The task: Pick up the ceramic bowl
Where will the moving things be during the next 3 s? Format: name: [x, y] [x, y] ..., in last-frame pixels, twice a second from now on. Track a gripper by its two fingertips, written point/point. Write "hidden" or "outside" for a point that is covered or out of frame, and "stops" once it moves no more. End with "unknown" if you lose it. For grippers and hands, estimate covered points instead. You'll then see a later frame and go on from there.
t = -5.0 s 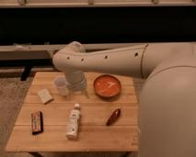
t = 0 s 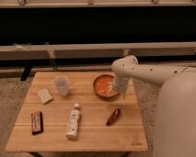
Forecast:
orange ceramic bowl: [107, 87] [108, 87] [109, 88] [109, 88] [102, 95] [103, 93] [102, 92]
robot's right gripper: [107, 94]/[123, 96] [109, 94]/[124, 97] [108, 95]/[124, 98] [113, 96]/[118, 97] [114, 94]/[117, 95] [114, 92]/[117, 93] [114, 91]/[117, 92]

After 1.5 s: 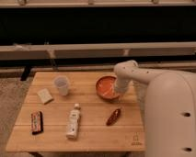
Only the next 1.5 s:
orange ceramic bowl: [109, 88] [102, 95] [103, 93] [102, 92]
robot's right gripper: [113, 96]/[118, 97] [114, 94]/[117, 95] [114, 92]/[117, 93] [114, 91]/[117, 92]

